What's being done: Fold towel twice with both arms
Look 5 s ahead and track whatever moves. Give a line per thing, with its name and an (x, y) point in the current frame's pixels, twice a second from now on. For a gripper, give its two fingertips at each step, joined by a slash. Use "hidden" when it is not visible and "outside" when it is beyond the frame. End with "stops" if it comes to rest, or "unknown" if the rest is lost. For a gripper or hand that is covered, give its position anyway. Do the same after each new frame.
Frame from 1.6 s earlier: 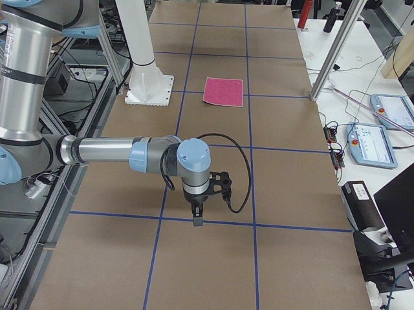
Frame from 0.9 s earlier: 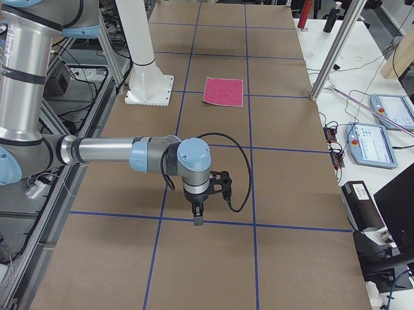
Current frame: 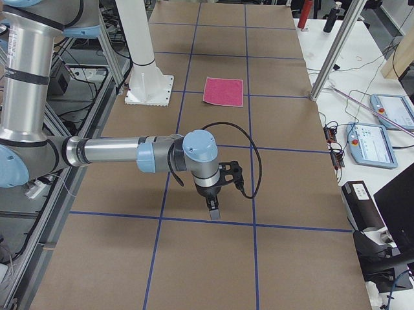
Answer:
robot's left gripper: outside outside (249, 1)/(244, 5) (242, 23)/(239, 27) (230, 39)/(230, 42) (221, 51)/(223, 54) (213, 62)/(216, 63) (211, 65)/(214, 67) stops
robot's right gripper: (211, 193)/(216, 215) (222, 186)/(226, 209) (228, 172)/(232, 194) (231, 151)/(231, 171) (229, 125)/(224, 143) (226, 106)/(217, 121) (223, 94)/(213, 106) (220, 90)/(210, 97) (216, 93)/(208, 98) (209, 96)/(202, 101) (206, 98)/(199, 103)

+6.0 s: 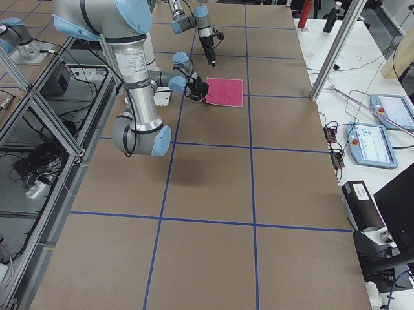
robot's left gripper: (211, 66)/(214, 69) (210, 68)/(213, 71) (207, 73)/(210, 76) (208, 77)/(210, 79) stops

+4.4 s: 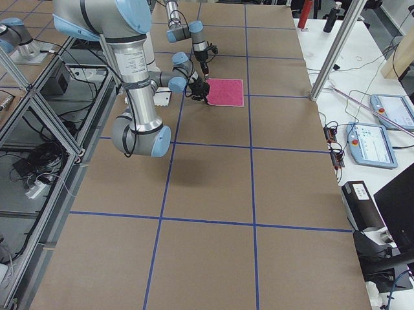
robot's left gripper: (207, 80)/(207, 81) (207, 80)/(207, 80) (206, 75)/(206, 75) (204, 73)/(204, 73) (208, 74)/(209, 74) (218, 75)/(218, 75) (223, 75)/(223, 75) (226, 77)/(226, 77) (226, 78)/(226, 78) (228, 79)/(228, 79) (229, 75)/(233, 79)
robot's right gripper: (207, 102)/(207, 102) (207, 101)/(207, 101) (203, 96)/(203, 96) (199, 93)/(199, 93) (209, 96)/(209, 96) (215, 97)/(215, 97) (219, 97)/(219, 97) (222, 97)/(222, 97) (224, 99)/(224, 99) (230, 97)/(227, 100) (236, 90)/(226, 101)

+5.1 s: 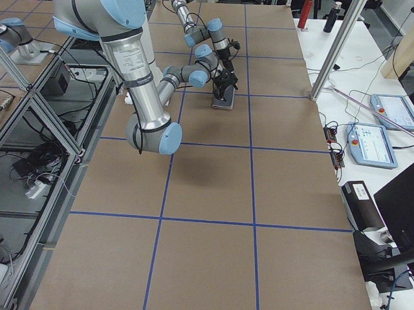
robot's left gripper: (229, 75)/(232, 78) (224, 74)/(226, 77) (221, 75)/(224, 78) (217, 77)/(221, 80) (217, 80)/(221, 82) (217, 81)/(221, 83) stops
robot's right gripper: (237, 90)/(226, 101) (247, 95)/(238, 107) (258, 107)/(255, 120) (261, 121)/(264, 136) (261, 125)/(265, 140) stops

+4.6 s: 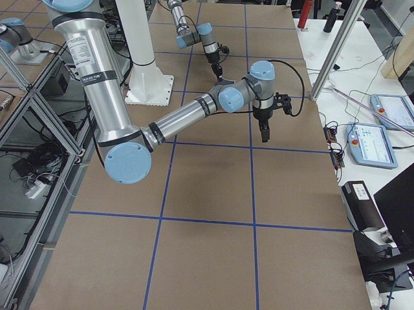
pink and grey towel: (224, 95) (224, 95) (224, 95) (224, 95) (224, 95) (225, 90) (226, 83) (228, 77) (228, 76) (228, 79) (228, 82)
robot's left gripper: (220, 82)/(221, 83) (220, 82)/(221, 82) (220, 81)/(221, 82) (220, 81)/(221, 82) (220, 81)/(221, 82) (220, 81)/(220, 81) (224, 74)/(224, 74) (229, 60)/(229, 60) (226, 69)/(226, 69) (226, 80)/(226, 80) (227, 84)/(227, 84)

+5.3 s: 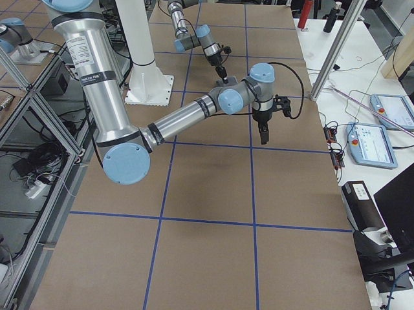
robot's left gripper: (226, 84)/(227, 84) (221, 79)/(224, 82) (224, 59)/(223, 65) (236, 33)/(232, 40) (241, 9)/(236, 15) outside/(232, 4) outside outside stops
robot's right gripper: (261, 128)/(264, 143) (261, 129)/(264, 144) (257, 148)/(261, 165) (237, 184)/(240, 204) (214, 205)/(214, 227) (205, 210)/(204, 233) (205, 211)/(204, 234) (207, 210)/(206, 233) stops

